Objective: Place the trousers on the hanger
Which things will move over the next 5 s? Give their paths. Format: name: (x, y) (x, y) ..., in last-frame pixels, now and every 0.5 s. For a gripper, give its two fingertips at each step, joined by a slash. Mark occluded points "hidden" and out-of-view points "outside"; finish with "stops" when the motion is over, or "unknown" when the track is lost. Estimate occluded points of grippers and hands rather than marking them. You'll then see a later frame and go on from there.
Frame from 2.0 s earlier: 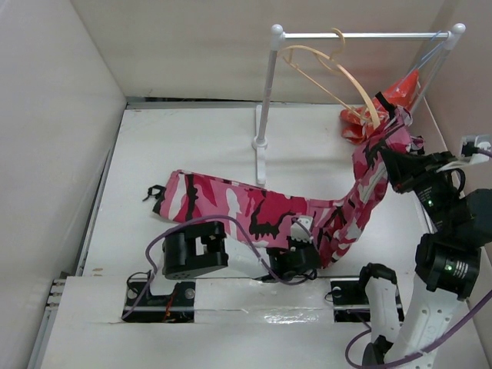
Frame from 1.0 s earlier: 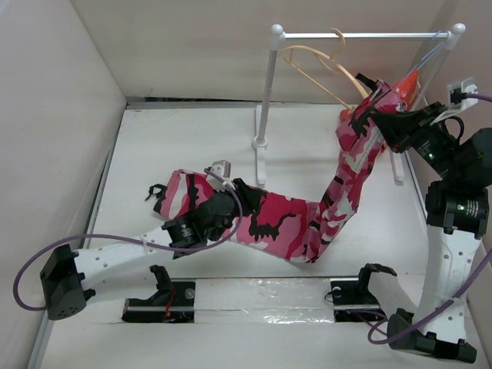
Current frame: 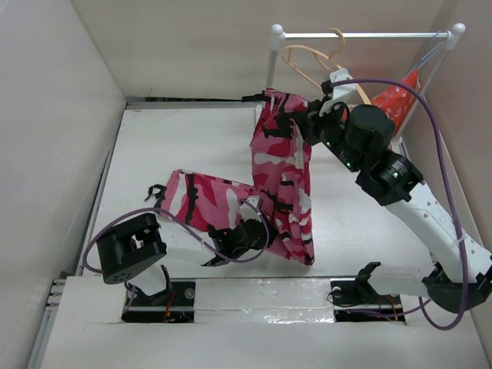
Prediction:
pink camouflage trousers: (257, 186) (256, 187) (255, 189) (292, 203) (273, 207) (245, 208) (238, 208) stops
robot's left gripper: (271, 232)/(276, 233) (233, 195)/(239, 194) (225, 190)/(232, 189) (244, 202)/(251, 202) (222, 194)/(229, 193) (185, 194)/(191, 192) (170, 200)/(175, 196) (187, 191)/(195, 186) (214, 184)/(225, 177) (198, 213)/(204, 203) (200, 203)/(207, 196)
robot's right gripper: (295, 110)/(296, 110) (281, 106)/(281, 106) (310, 112)/(310, 112) (388, 119)/(388, 119) (278, 124)/(278, 124) (194, 163)/(195, 163) (172, 174)/(174, 172) (209, 188)/(210, 187) (279, 225)/(279, 225) (287, 225)/(287, 225) (299, 186)/(299, 186)

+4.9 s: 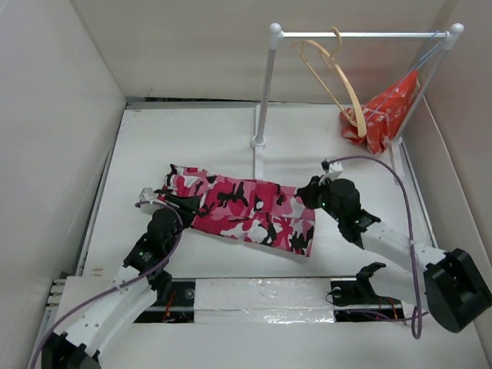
wooden hanger: (334, 77) (332, 77) (330, 82) (327, 82) (323, 86) (323, 84) (321, 88) (317, 85) (317, 78) stops
robot's left gripper: (192, 206)/(198, 198) (254, 215)/(265, 214) (269, 202)/(279, 203) (271, 181)/(275, 182) (265, 182)/(269, 183) stops
robot's right gripper: (297, 191)/(297, 191) (300, 186)/(300, 186) (293, 176)/(296, 175) (329, 128)/(329, 127) (313, 96)/(343, 93) (320, 97)/(335, 96) (324, 95)/(344, 94) (327, 82)/(358, 81) (298, 89)/(326, 88) (300, 91)/(328, 90) (312, 72)/(343, 72)

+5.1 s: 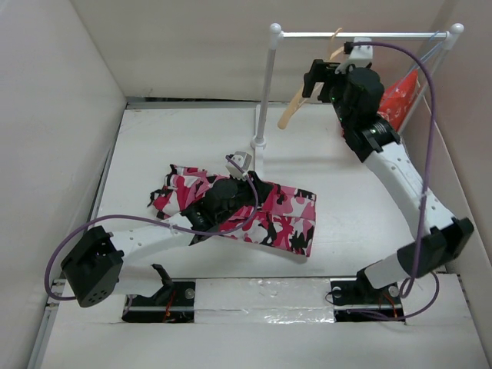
wooden hanger: (315, 80) (320, 85) (326, 87) (335, 88) (339, 114) (330, 176) (330, 188) (330, 189) (312, 194) (311, 218) (311, 226)
robot's left gripper: (268, 184)/(272, 185) (268, 184)/(272, 185) (270, 186)/(274, 187) (270, 185)/(275, 186) (268, 186)/(276, 189) (293, 162)/(304, 165) (316, 161)/(331, 164) (316, 158)/(324, 159) (311, 168)/(314, 168) (303, 198)/(306, 198) (297, 203)/(300, 202)
robot's right gripper: (305, 74)/(334, 74) (304, 86)/(327, 87) (319, 88)/(325, 88) (331, 83)/(334, 83) (334, 113)/(337, 112) (326, 175)/(329, 175) (324, 189)/(327, 189) (322, 191)/(325, 191) (315, 197)/(332, 195) (322, 205)/(322, 205) (311, 225)/(318, 224)

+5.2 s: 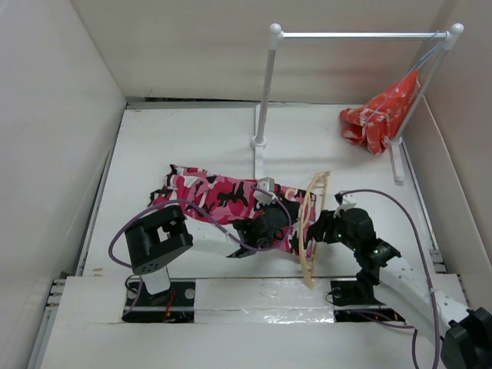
pink camouflage trousers: (234, 209) (234, 209) (236, 208) (242, 206) (248, 206) (250, 204) (256, 202) (260, 204) (265, 206) (271, 205) (275, 202)
wooden hanger: (311, 224) (311, 224) (302, 221) (278, 216) (259, 216) (253, 216) (254, 212) (254, 213) (257, 206) (264, 196) (268, 192)
robot's left gripper: (296, 203)/(299, 202) (295, 204)/(298, 204) (291, 202)/(293, 202) (261, 194)/(263, 194) (240, 198)/(243, 197) (235, 197)/(238, 197) (243, 187)/(246, 187) (242, 189)/(246, 188) (244, 187)/(248, 187) (256, 172)/(259, 172) (262, 166)/(265, 166)
robot's right gripper: (307, 228)/(318, 227) (303, 226)/(315, 225) (307, 225)/(307, 225) (317, 209)/(317, 209) (324, 207)/(324, 207) (323, 208)/(323, 208) (330, 198)/(330, 198) (338, 197)/(338, 197) (323, 199)/(341, 199) (288, 193)/(289, 193) (259, 215)/(268, 209)

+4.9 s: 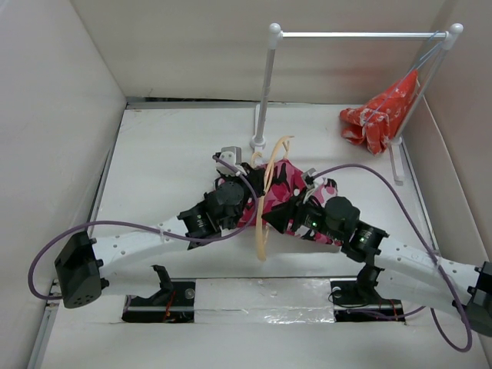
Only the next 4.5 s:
pink camouflage trousers: (274, 202) (278, 201) (280, 189) (281, 176) (304, 146) (309, 127) (314, 117) (321, 112) (316, 123) (317, 117)
wooden hanger: (267, 192) (272, 189) (280, 173) (288, 155) (309, 117) (316, 99) (322, 89) (331, 81) (329, 88) (330, 88)
robot's left gripper: (260, 168)/(263, 167) (267, 164)/(270, 164) (270, 154)/(278, 154) (250, 121)/(274, 122) (237, 153)/(258, 154) (234, 169)/(252, 170) (234, 189)/(252, 190) (238, 192)/(255, 193) (239, 194)/(257, 195) (233, 183)/(252, 183)
robot's right gripper: (261, 214)/(270, 208) (254, 208)/(260, 204) (260, 197)/(260, 197) (278, 169)/(278, 169) (298, 114)/(298, 114) (296, 106)/(297, 107) (312, 81)/(312, 82) (320, 76)/(320, 77) (322, 84)/(328, 91) (341, 122)/(355, 113)

